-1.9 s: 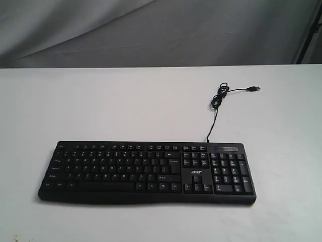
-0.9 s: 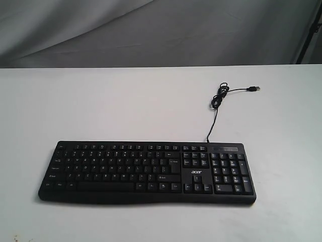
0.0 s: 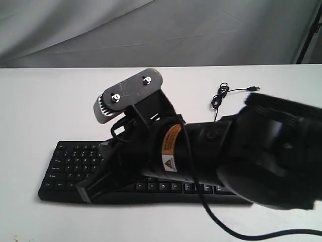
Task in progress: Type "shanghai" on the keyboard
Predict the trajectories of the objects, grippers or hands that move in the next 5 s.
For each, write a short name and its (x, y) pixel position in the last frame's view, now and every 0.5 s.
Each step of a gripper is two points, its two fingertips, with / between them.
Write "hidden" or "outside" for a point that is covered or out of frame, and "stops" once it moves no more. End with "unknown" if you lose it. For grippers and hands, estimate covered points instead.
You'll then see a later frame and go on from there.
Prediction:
robot's right gripper: (103, 149)/(103, 149) (85, 157)/(85, 157) (63, 164)/(63, 164) (65, 160)/(65, 160) (67, 163)/(67, 163) (70, 164)/(70, 164) (72, 166)/(72, 166) (72, 168)/(72, 168) (106, 163)/(106, 163) (107, 163)/(107, 163) (110, 168)/(110, 168)

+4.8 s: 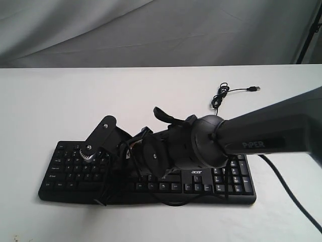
robot's right gripper: (110, 167)/(110, 167) (110, 168)/(110, 168) (109, 165)/(109, 165) (60, 160)/(60, 160) (61, 166)/(61, 166) (63, 168)/(63, 168) (105, 169)/(105, 169) (112, 175)/(112, 175) (113, 174)/(113, 174) (113, 174)/(113, 174) (95, 160)/(95, 160)

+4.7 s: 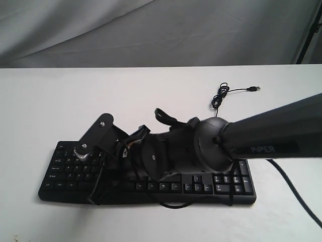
robot's right gripper: (103, 165)/(103, 165) (99, 162)/(99, 162) (100, 163)/(100, 163) (101, 164)/(101, 164) (102, 165)/(102, 165) (102, 163)/(102, 163) (106, 158)/(106, 158) (107, 159)/(107, 159) (109, 163)/(109, 163) (110, 166)/(110, 166) (79, 147)/(79, 147)

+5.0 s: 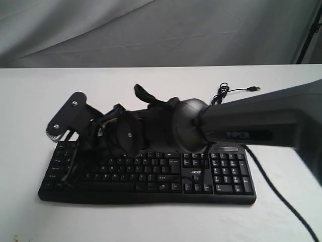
robot's right gripper: (79, 147)/(79, 147) (62, 166)/(62, 166) (64, 169)/(64, 169) (63, 166)/(63, 166) (120, 157)/(120, 157) (126, 159)/(126, 159) (121, 153)/(121, 153) (135, 176)/(135, 176) (162, 186)/(162, 186) (258, 149)/(258, 149) outside

